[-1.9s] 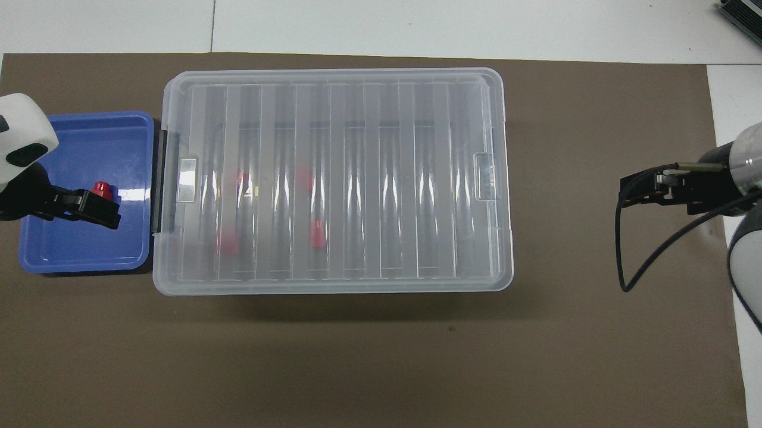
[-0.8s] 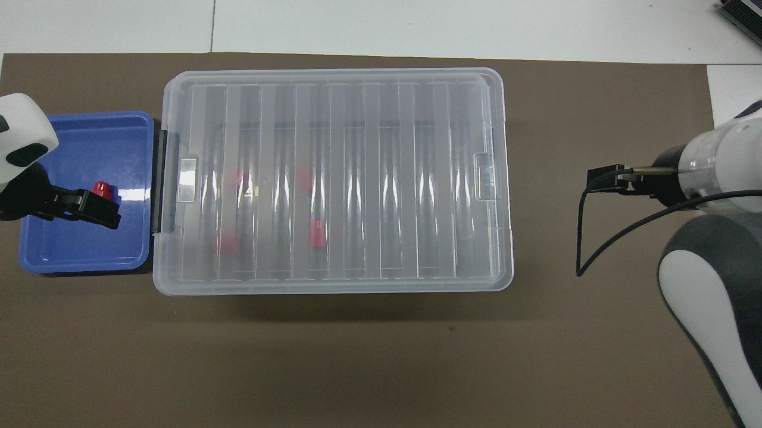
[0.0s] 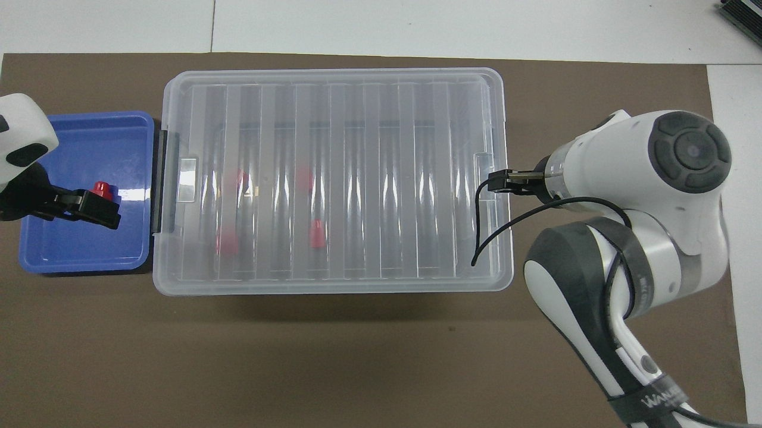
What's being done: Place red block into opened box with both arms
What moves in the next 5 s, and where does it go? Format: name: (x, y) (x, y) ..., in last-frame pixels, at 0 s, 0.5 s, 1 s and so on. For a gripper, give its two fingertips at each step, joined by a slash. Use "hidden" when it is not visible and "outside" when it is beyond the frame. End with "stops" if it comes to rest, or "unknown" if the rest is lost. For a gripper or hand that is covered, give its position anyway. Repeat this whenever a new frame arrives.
clear plastic lid: (335, 181) (335, 181) (358, 180) (392, 180) (427, 180) (458, 180) (468, 180) stops
robot's left gripper: (112, 220)/(51, 213) (112, 220)/(51, 213) (112, 220)/(51, 213) (112, 220)/(51, 213) (112, 220)/(51, 213) (112, 220)/(51, 213) (112, 220)/(51, 213) (112, 220)/(51, 213) (94, 219)/(31, 214) (43, 177)/outside (72, 172)/(19, 174)
robot's right gripper: (551, 190)/(500, 187) (553, 200)/(502, 198) (574, 196)/(523, 199) (603, 190)/(554, 199) (639, 185)/(591, 199) (666, 184)/(620, 202) (674, 184)/(628, 203) (676, 188)/(622, 199) (646, 192)/(583, 191) (674, 184)/(609, 176) (708, 193)/(644, 181)

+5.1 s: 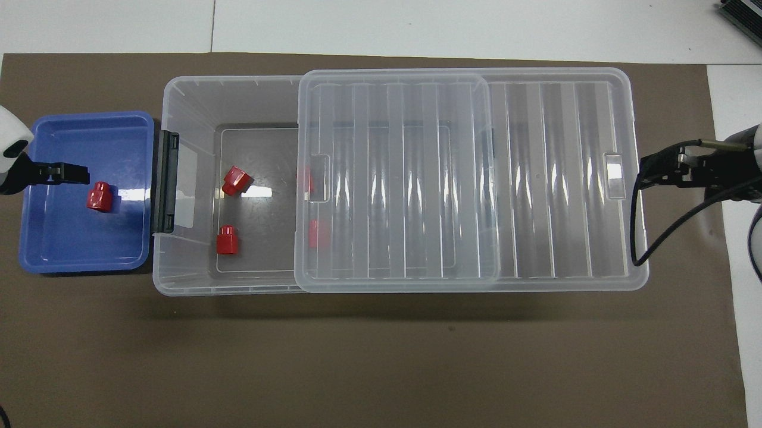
red block: (101, 196) (101, 196) (101, 196) (100, 196) (92, 190) (74, 178) (154, 170) (239, 189) hidden hidden hidden
robot's left gripper: (81, 177)/(31, 178) (107, 194)/(63, 196) (116, 201)/(72, 203) (108, 203)/(92, 204) (103, 200)/(87, 200) (73, 182)/(53, 183) (171, 172)/(151, 178) (249, 187)/(233, 193) (269, 215)/(254, 221) (279, 220)/(265, 225) (282, 218)/(259, 225)
robot's right gripper: (706, 195)/(642, 182) (706, 199)/(640, 188) (712, 203)/(645, 192) (711, 204)/(643, 193) (714, 204)/(647, 193) (702, 202)/(634, 192) (695, 196)/(629, 186) (696, 191)/(632, 180) (657, 178)/(643, 175) (660, 173)/(659, 173) (662, 175)/(662, 175)

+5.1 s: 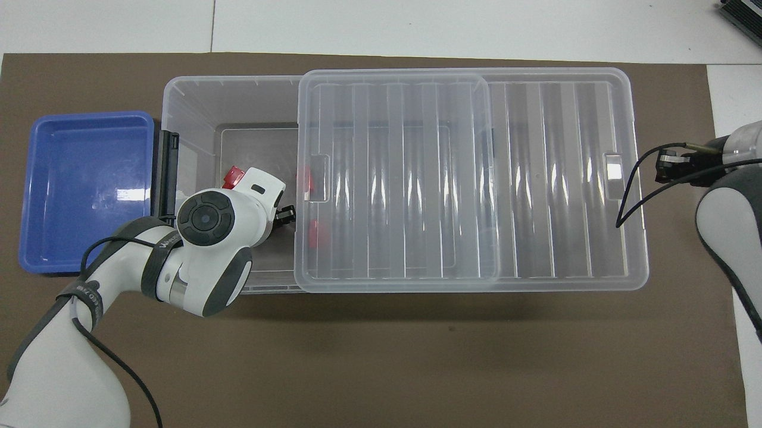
clear plastic lid: (468, 180) (468, 180) (442, 180) (395, 181) (359, 182) (348, 182) (337, 182) stops
robot's left gripper: (283, 217)/(256, 226) (279, 206)/(238, 219) (212, 192)/(157, 204) (56, 207)/outside (62, 205)/outside (75, 205)/(9, 199) (65, 206)/outside stops
robot's right gripper: (661, 176)/(661, 176) (653, 180)/(652, 180) (620, 179)/(620, 179) (572, 183)/(572, 183) (534, 190)/(534, 190) (527, 191)/(527, 191) (518, 194)/(518, 194) (536, 188)/(535, 188) (603, 189)/(574, 188) (680, 179)/(617, 171) (691, 201)/(626, 193)

